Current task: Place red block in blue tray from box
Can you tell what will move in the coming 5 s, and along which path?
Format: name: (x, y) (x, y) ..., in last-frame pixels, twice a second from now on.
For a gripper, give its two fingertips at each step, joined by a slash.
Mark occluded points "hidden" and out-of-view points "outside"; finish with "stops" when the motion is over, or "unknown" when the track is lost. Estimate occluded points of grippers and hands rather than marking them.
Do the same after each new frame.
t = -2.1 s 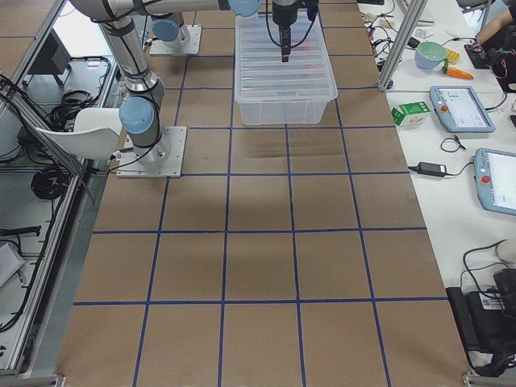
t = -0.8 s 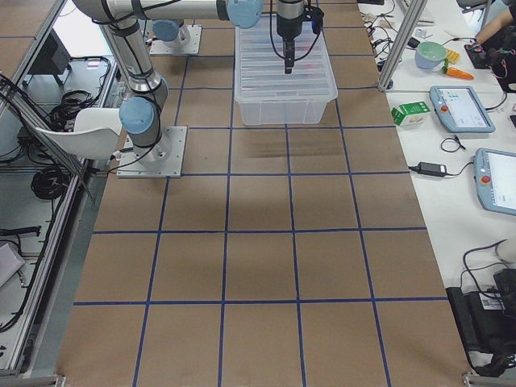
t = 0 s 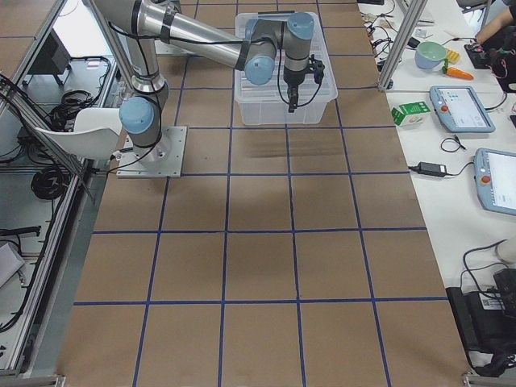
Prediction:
clear plastic box lid: (284, 55) (284, 58) (285, 61) (285, 67) (285, 76) (285, 84) (284, 89) stops
robot's left gripper: outside outside outside outside outside outside outside/(273, 9) (271, 16)/(272, 25) (273, 29)/(274, 38) (276, 41)/(278, 49) (278, 50)/(280, 57)
robot's right gripper: (290, 94)/(291, 111) (292, 97)/(293, 114) (296, 106)/(297, 124) (297, 115)/(298, 133) (297, 123)/(298, 142) (296, 134)/(298, 154) (293, 142)/(296, 162) (294, 139)/(297, 159) (296, 115)/(300, 136) (287, 91)/(289, 113) (288, 60)/(289, 78)

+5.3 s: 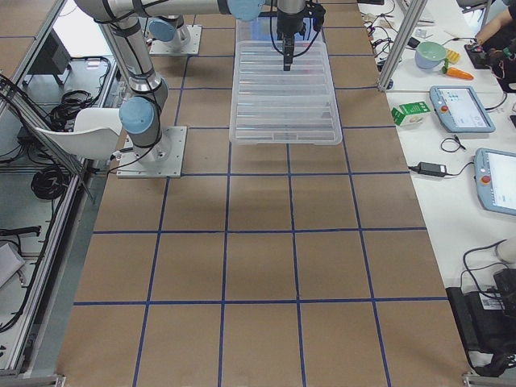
clear plastic box lid: (284, 90) (284, 90) (284, 90) (284, 90) (284, 90) (284, 90) (284, 90) (284, 90) (284, 90) (284, 86) (284, 76)
robot's left gripper: (278, 52)/(280, 59) (279, 55)/(280, 58) (286, 40)/(288, 44) (290, 8)/(291, 12) outside outside/(284, 2) (279, 15)/(280, 19) (278, 23)/(278, 26) (277, 26)/(277, 29) (277, 27)/(277, 30) (278, 22)/(279, 29)
robot's right gripper: (287, 52)/(287, 70) (287, 52)/(287, 69) (288, 52)/(288, 69) (289, 51)/(288, 68) (290, 52)/(290, 70) (297, 76)/(299, 95) (290, 117)/(295, 140) (287, 146)/(293, 168) (285, 149)/(291, 171) (285, 145)/(289, 166) (287, 135)/(292, 155)

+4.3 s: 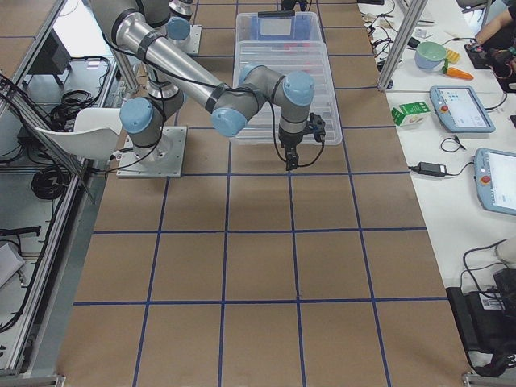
clear plastic box lid: (284, 90) (284, 80) (284, 71) (285, 61) (284, 58) stops
robot's left gripper: (277, 26)/(277, 29) (277, 25)/(278, 30) (282, 13)/(283, 21) outside outside outside outside stops
robot's right gripper: (285, 148)/(289, 169) (286, 140)/(291, 160) (289, 124)/(293, 144) (290, 108)/(293, 126) (291, 103)/(293, 121) (291, 100)/(294, 118) (297, 90)/(301, 107) (292, 68)/(295, 85) (290, 50)/(291, 66) stops

